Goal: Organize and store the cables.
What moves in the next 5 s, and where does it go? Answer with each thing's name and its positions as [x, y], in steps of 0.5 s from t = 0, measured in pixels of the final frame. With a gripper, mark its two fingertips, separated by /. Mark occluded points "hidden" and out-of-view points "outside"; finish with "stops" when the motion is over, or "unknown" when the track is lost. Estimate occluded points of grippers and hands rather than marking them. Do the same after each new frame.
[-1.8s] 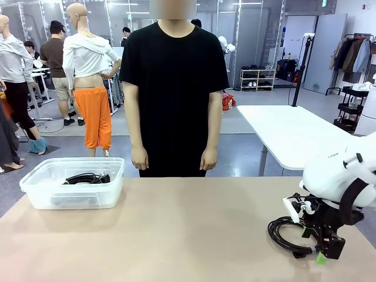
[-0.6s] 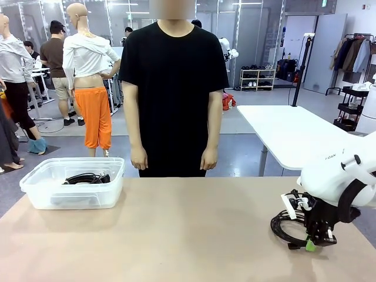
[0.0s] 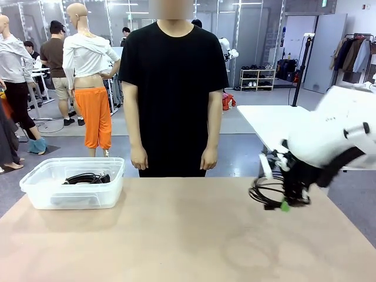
coiled black cable: [274, 192] [210, 192] [182, 216] [180, 220] [179, 225] [177, 228] stops
robot's left gripper: outside outside outside outside outside outside [5, 219]/[18, 196] [80, 219]/[86, 195] [144, 233]/[144, 206] [169, 234]/[169, 208] [171, 236]/[171, 211]
robot's right gripper: [283, 207]/[284, 211] [217, 206]/[217, 209] [184, 231]/[184, 234] [179, 234]/[179, 242] [181, 225]/[180, 245] [193, 212]/[191, 231] [236, 201]/[238, 221] [301, 198]/[307, 219] [348, 201]/[360, 227] [365, 209]/outside [366, 209]/outside

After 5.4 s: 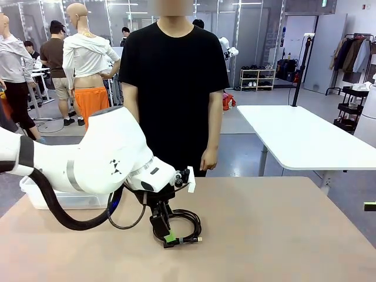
coiled black cable: [177, 228] [177, 228] [177, 228] [177, 228] [177, 227] [173, 208] [162, 192] [155, 181] [141, 175] [117, 175] [93, 174]
robot's left gripper: [172, 239]/[171, 214] [178, 245]/[175, 222] [183, 246]/[181, 224] [183, 245]/[182, 240] [183, 244]/[183, 241] [178, 224]/[178, 221] [163, 207]/[163, 204] [164, 209]/[164, 206] [131, 180]/[132, 177] [78, 168]/[80, 166] [72, 180]/[74, 177]

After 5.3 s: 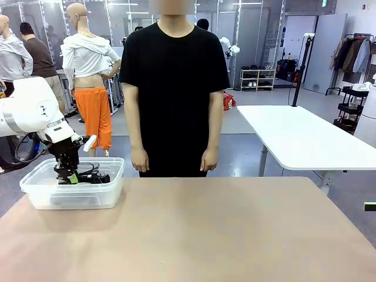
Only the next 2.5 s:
robot's left gripper: [73, 183]/[77, 176] [70, 181]/[79, 168] [69, 177]/[77, 163] stops

